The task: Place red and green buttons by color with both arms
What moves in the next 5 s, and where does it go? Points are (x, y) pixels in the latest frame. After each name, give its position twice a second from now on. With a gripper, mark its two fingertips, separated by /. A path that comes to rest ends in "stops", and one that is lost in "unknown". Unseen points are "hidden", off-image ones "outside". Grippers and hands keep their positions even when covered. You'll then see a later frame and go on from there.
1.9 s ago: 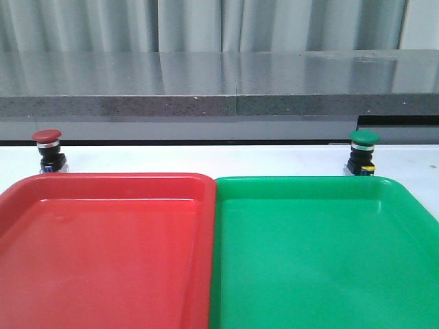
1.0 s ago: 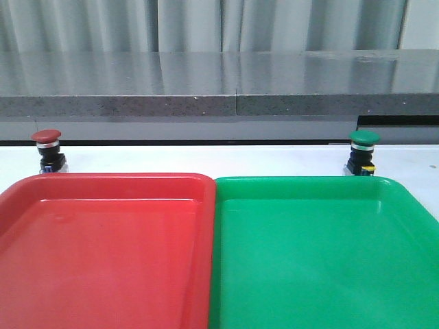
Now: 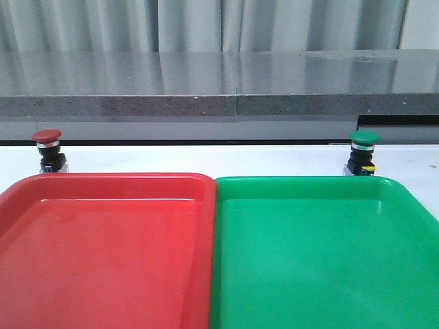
red push button: (50, 152) (50, 152) (50, 152) (50, 152) (50, 152) (50, 152) (51, 152) (50, 123) (48, 145) (46, 183) (44, 214)
robot's left gripper: outside outside (10, 37)/(47, 35) (34, 97)/(67, 97) (29, 138)/(62, 136) (40, 156)/(73, 154) (49, 153)/(68, 152) (48, 126)/(68, 124) (55, 103)/(77, 100) (45, 186)/(70, 184) (35, 208)/(61, 207)

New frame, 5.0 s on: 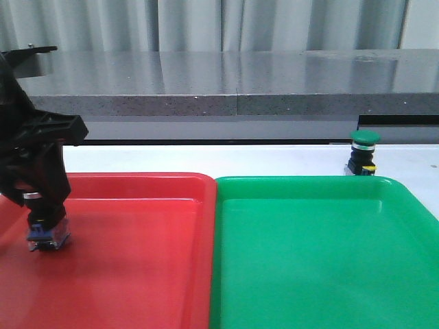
robot's left gripper: (35, 208)/(61, 207) (24, 210)/(67, 208) (17, 143)/(54, 139) outside outside outside outside outside outside stops

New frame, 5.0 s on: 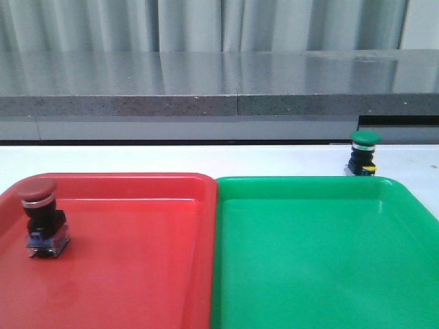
green push button: (362, 155) (362, 155) (362, 155) (362, 155) (362, 155) (362, 155) (362, 155) (363, 96) (333, 143) (325, 199) (323, 211)
robot's right gripper: outside outside outside (389, 78)/outside (350, 127)/(400, 129) (339, 141)/(384, 144) (347, 141)/(374, 143) (347, 64)/(375, 67) (312, 106)/(344, 112) (305, 185)/(339, 191) (291, 187)/(351, 199)

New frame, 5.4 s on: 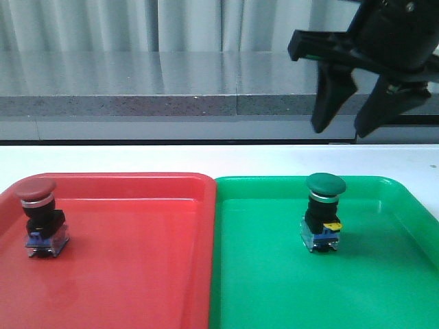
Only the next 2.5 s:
robot's right gripper: (315, 129)/(351, 135) (394, 84)/(394, 84) outside outside outside outside

